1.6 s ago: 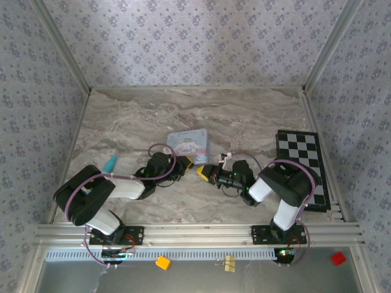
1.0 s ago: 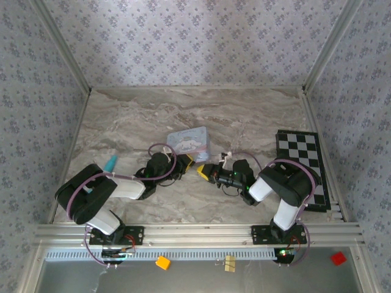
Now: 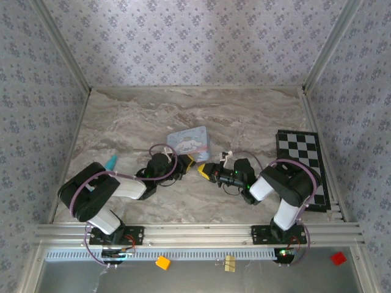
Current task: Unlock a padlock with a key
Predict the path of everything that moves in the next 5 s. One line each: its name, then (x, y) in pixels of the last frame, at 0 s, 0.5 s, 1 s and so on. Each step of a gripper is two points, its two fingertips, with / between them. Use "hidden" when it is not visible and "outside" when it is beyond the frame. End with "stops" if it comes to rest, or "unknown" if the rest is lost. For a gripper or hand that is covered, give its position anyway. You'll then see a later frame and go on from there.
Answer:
small black padlock: (194, 164) (193, 163) (193, 162) (194, 160) (195, 160) (196, 159) (197, 157) (197, 157) (198, 155) stops
small metal key: (198, 168) (197, 167) (196, 165) (197, 164) (198, 164) (200, 163) (200, 161) (202, 161) (202, 158) stops
robot's left gripper: (193, 159)/(193, 157) (191, 158)/(191, 157) (192, 156)/(193, 155) (193, 155)/(194, 154) (195, 156)/(196, 154) (195, 156)/(196, 154) (196, 154)/(197, 152) (197, 153)/(198, 152) (198, 151)/(199, 150) stops
robot's right gripper: (199, 166)/(199, 166) (196, 166)/(196, 166) (198, 163)/(198, 163) (196, 163)/(196, 163) (200, 162)/(200, 162) (200, 162)/(200, 162) (202, 159)/(202, 159) (202, 159)/(202, 159) (203, 156)/(203, 156) (201, 154)/(201, 154) (204, 152)/(204, 152)

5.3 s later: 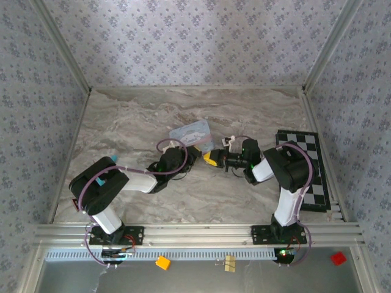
light blue cartoon tin box: (192, 140) (193, 143) (194, 144) (196, 144) stops
small black padlock: (199, 154) (199, 160) (200, 161) (202, 162) (204, 164) (205, 165) (204, 164) (202, 165) (201, 161) stops
small metal key: (203, 157) (202, 163) (202, 165) (202, 167) (202, 170) (205, 170) (206, 169) (204, 170) (203, 165) (203, 162) (204, 162)
robot's left gripper: (200, 151)/(200, 149) (200, 157)/(200, 155) (200, 159)/(201, 157) (202, 159)/(204, 158) (206, 161)/(207, 160) (206, 162)/(207, 161) (205, 162)/(206, 161) (203, 162)/(204, 161) (202, 158)/(203, 157) stops
robot's right gripper: (204, 154)/(204, 154) (202, 162)/(202, 162) (201, 164)/(201, 165) (197, 166)/(197, 167) (202, 168)/(202, 168) (206, 169)/(206, 169) (207, 168)/(207, 168) (204, 168)/(204, 168) (203, 164)/(203, 164) (203, 160)/(203, 161) (206, 160)/(206, 160)

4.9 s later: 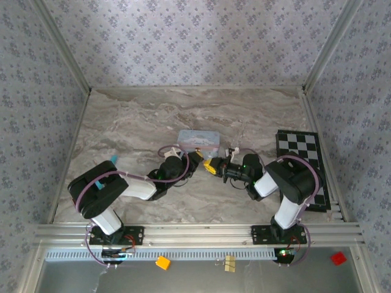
light blue cartoon tin box: (199, 145) (198, 146) (197, 146) (198, 147) (199, 148) (200, 149) (201, 150) (202, 151) stops
small black padlock: (201, 157) (200, 159) (199, 159) (200, 160) (201, 160) (202, 161) (203, 162) (204, 163) stops
small metal key: (204, 162) (204, 162) (203, 163) (203, 164) (204, 165) (205, 166) (205, 167) (206, 168) (207, 169) stops
robot's left gripper: (201, 156)/(202, 154) (201, 157)/(201, 156) (199, 157)/(200, 156) (201, 161)/(202, 159) (201, 161)/(202, 159) (203, 160)/(204, 158) (204, 162)/(205, 160) stops
robot's right gripper: (205, 160)/(205, 160) (206, 159)/(206, 159) (204, 160)/(204, 161) (204, 163)/(204, 164) (204, 163)/(204, 163) (206, 162)/(208, 166) (206, 164)/(207, 166) (206, 166)/(208, 169) (214, 166)/(216, 168) (207, 174)/(209, 175) (209, 169)/(210, 171)

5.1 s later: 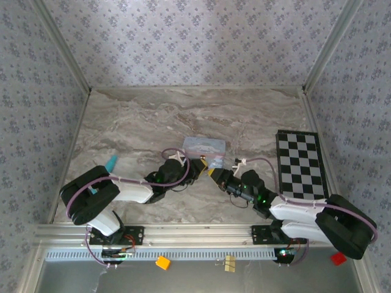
small black padlock: (205, 165) (206, 166) (206, 167) (208, 165) (207, 164) (205, 168) (201, 173) (197, 175) stops
small metal key: (208, 171) (209, 171) (209, 172) (210, 169) (210, 169) (208, 173) (202, 179) (198, 181) stops
robot's left gripper: (206, 163)/(207, 162) (206, 164)/(207, 162) (207, 165)/(208, 164) (210, 163)/(210, 162) (209, 163)/(210, 162) (206, 166)/(207, 165) (200, 172)/(201, 171) (196, 172)/(197, 170) (194, 174)/(195, 173) stops
robot's right gripper: (209, 170)/(210, 171) (209, 170)/(211, 172) (209, 170)/(209, 171) (211, 167)/(211, 168) (211, 166)/(212, 168) (216, 165)/(223, 167) (199, 192)/(207, 182) (196, 188)/(203, 179) (193, 183)/(198, 177) (194, 186)/(198, 180) (193, 182)/(196, 179)

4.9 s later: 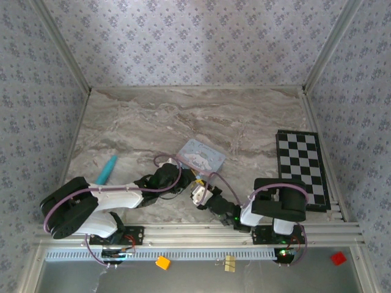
light blue cartoon tin box: (200, 160) (200, 160) (201, 159) (202, 157) (208, 153) (213, 152) (219, 149) stops
small black padlock: (195, 176) (195, 176) (195, 176) (200, 175) (210, 175) (219, 171) (228, 168) (228, 170) (227, 171) stops
small metal key: (195, 183) (195, 183) hidden hidden hidden hidden hidden (227, 177) (225, 178) stops
robot's left gripper: (194, 174)/(195, 173) (194, 174)/(195, 173) (194, 173)/(195, 172) (196, 171)/(197, 170) (193, 169)/(199, 162) (175, 150)/(190, 144) (190, 154)/(205, 150) (193, 155)/(206, 151) stops
robot's right gripper: (193, 183)/(197, 180) (194, 181)/(197, 178) (195, 180)/(196, 179) (197, 179)/(198, 178) (212, 179)/(212, 179) (220, 176)/(220, 176) (230, 172)/(230, 172) (228, 174)/(231, 175) (231, 170)/(239, 172) (225, 168)/(231, 169) (221, 167)/(226, 167)

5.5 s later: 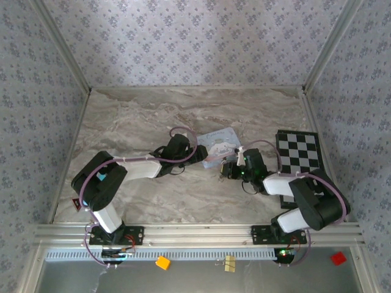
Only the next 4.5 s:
small black padlock: (224, 168) (227, 167) (231, 166) (243, 170) (245, 181) (243, 186) (241, 188) stops
small metal key: (221, 178) (225, 175) (231, 172) (242, 176) (242, 187) (240, 191) (237, 193) stops
robot's left gripper: (193, 155)/(206, 151) (195, 156)/(207, 152) (196, 157)/(208, 153) (192, 156)/(205, 152) (160, 155)/(177, 152) (130, 159)/(148, 155) (125, 162)/(144, 158) (116, 165)/(136, 157) (101, 149)/(125, 142) (99, 151)/(122, 147)
robot's right gripper: (223, 165)/(225, 166) (226, 164)/(228, 165) (231, 160)/(232, 161) (243, 162)/(245, 163) (245, 178)/(246, 178) (240, 182)/(242, 182) (240, 185)/(244, 186) (244, 182)/(253, 185) (258, 144)/(273, 145) (270, 148)/(286, 150)

